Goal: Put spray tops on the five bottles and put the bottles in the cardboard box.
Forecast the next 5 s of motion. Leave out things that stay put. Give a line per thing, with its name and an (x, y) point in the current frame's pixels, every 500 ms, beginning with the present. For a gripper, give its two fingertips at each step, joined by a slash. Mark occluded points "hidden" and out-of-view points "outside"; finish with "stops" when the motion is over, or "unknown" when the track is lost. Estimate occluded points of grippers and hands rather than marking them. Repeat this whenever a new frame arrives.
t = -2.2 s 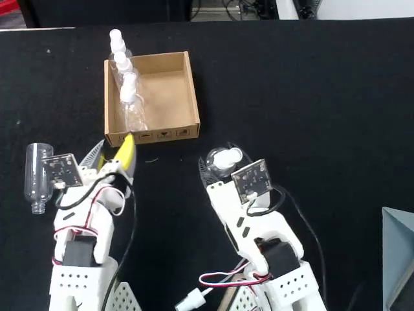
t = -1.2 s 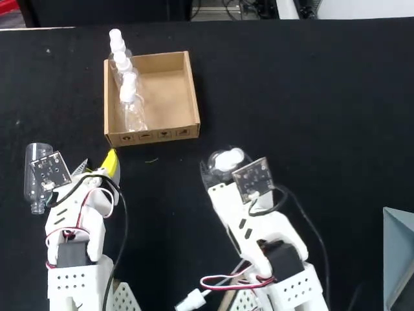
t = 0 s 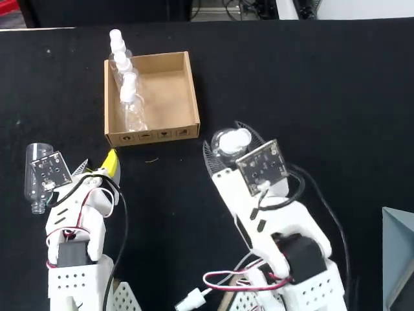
clear spray bottle: (230, 144) (222, 127) (213, 111) (204, 95) (194, 83) (184, 73) (177, 65) (172, 64) (170, 67) stops
right gripper: (205, 141)/(235, 121) (198, 124)/(227, 108) (191, 108)/(219, 95) (183, 93)/(210, 82) (175, 82)/(202, 73) (168, 72)/(194, 64) (161, 63)/(186, 57) (156, 62)/(181, 57) (154, 65)/(179, 60) (153, 65)/(178, 60) (151, 62)/(177, 58)

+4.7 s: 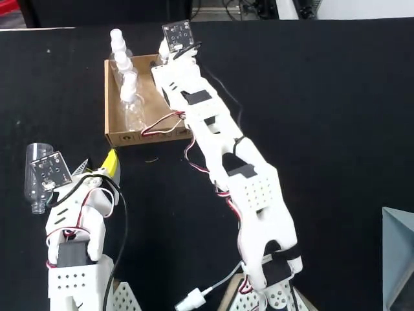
cardboard box: (152, 98) (152, 98) (152, 98) (152, 98) (152, 98) (152, 98) (152, 97) (155, 96) (161, 95) stops
clear spray bottle: (122, 60) (122, 60) (122, 60) (122, 60) (122, 59) (125, 58) (127, 57) (136, 52) (149, 47) (153, 47) (153, 47)
clear spray bottle: (128, 82) (128, 82) (128, 82) (128, 82) (128, 82) (130, 81) (132, 80) (138, 75) (146, 69) stops
clear spray bottle: (133, 106) (133, 106) (133, 106) (133, 106) (133, 106) (132, 105) (132, 104) (133, 99) (136, 93) stops
right gripper: (152, 63)/(177, 58) (151, 62)/(177, 57) (151, 62)/(177, 58) (151, 64)/(177, 59) (152, 64)/(178, 60) (154, 68)/(180, 62) (157, 71)/(182, 65) (160, 76)/(186, 68) (164, 79)/(189, 71) stops

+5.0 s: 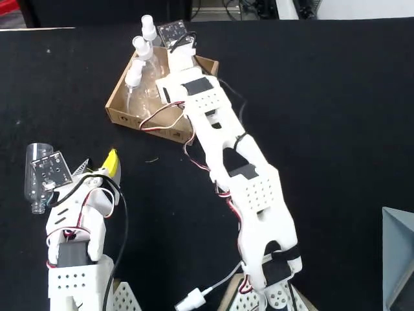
left gripper: (89, 158)/(114, 148) (89, 158)/(114, 148) (89, 158)/(114, 148) (88, 158)/(114, 148) (74, 161)/(98, 149) (55, 168)/(79, 151) stops
right gripper: (164, 77)/(191, 69) (164, 78)/(192, 71) (165, 77)/(194, 70) (165, 75)/(196, 68) (165, 69)/(197, 62) (159, 64)/(192, 53) (163, 70)/(197, 57) (164, 106)/(194, 84) (179, 149)/(202, 123) (178, 221)/(190, 192) (190, 254)/(193, 224)

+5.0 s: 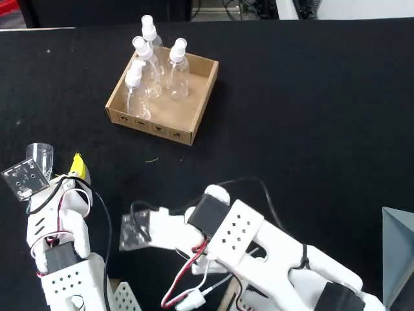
white spray top with tube: (208, 290) (208, 290) (208, 290) (208, 291) (208, 291) (196, 268) (173, 243) (168, 210) (171, 207) stops
left gripper: (52, 169)/(78, 153) (40, 167)/(64, 152) (40, 167)/(64, 152) (40, 167)/(64, 152) (40, 167)/(64, 152) (40, 167)/(64, 152) (40, 167)/(64, 152) (40, 167)/(64, 152) (40, 167)/(64, 152) (38, 178)/(61, 161) (33, 171)/(59, 156)
right gripper: (190, 254)/(193, 224) (207, 277)/(199, 250) (215, 295)/(202, 276) (215, 291)/(211, 284) (215, 290)/(211, 284) (203, 268)/(199, 262) (184, 244)/(182, 238) (180, 211)/(180, 205) (176, 211)/(178, 205) (174, 209)/(186, 191) (205, 189)/(223, 176)

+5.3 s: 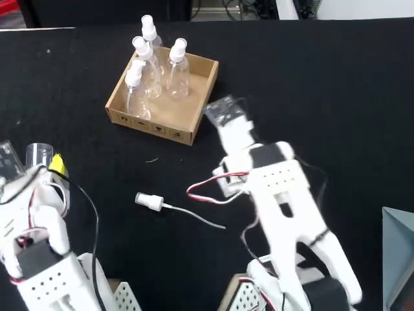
white spray top with tube: (171, 207) (171, 207) (171, 207) (171, 207) (171, 207) (171, 207) (171, 207) (171, 207) (171, 207) (169, 212) (168, 216)
clear uncapped bottle: (39, 177) (39, 177) (39, 177) (40, 177) (38, 176) (47, 174) (77, 171) (118, 171) (161, 173) (185, 177) (186, 182)
left gripper: (30, 167)/(57, 154) (26, 167)/(58, 155) (24, 174)/(62, 167) (25, 178)/(58, 174) (25, 178)/(53, 177) (36, 172)/(61, 180) (68, 165)/(86, 183) (112, 162)/(123, 186) (157, 163)/(162, 189) (184, 164)/(185, 194) (180, 160)/(190, 189)
right gripper: (224, 177)/(245, 167) (267, 171)/(290, 168) (271, 170)/(294, 168) (271, 170)/(294, 169) (270, 171)/(294, 170) (271, 171)/(294, 170) (280, 171)/(303, 171) (288, 170)/(312, 172) (294, 170)/(317, 173) (297, 170)/(320, 174) (297, 170)/(320, 174)

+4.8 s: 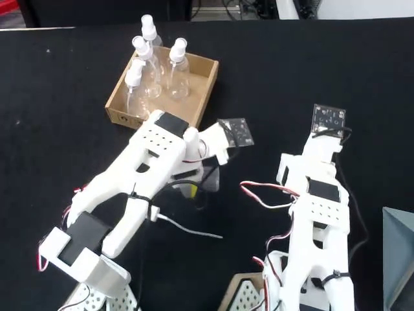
clear uncapped bottle: (186, 181) (186, 185) (186, 184) (186, 183) (186, 183) (186, 183) (186, 183) (186, 183) (185, 184) (183, 186) (181, 188)
left gripper: (186, 165)/(193, 198) (169, 154)/(186, 176) (145, 157)/(167, 164) (117, 163)/(139, 161) (85, 173)/(106, 163) (64, 179)/(82, 166) (59, 180)/(76, 169) (55, 183)/(71, 172) (55, 183)/(71, 172) stops
right gripper: (297, 170)/(320, 174) (297, 170)/(320, 174) (297, 170)/(320, 174) (286, 165)/(310, 164) (268, 157)/(294, 148) (242, 159)/(268, 141) (202, 175)/(218, 148) (174, 186)/(178, 156) (168, 193)/(166, 164) (167, 197)/(165, 169) (167, 201)/(163, 174)

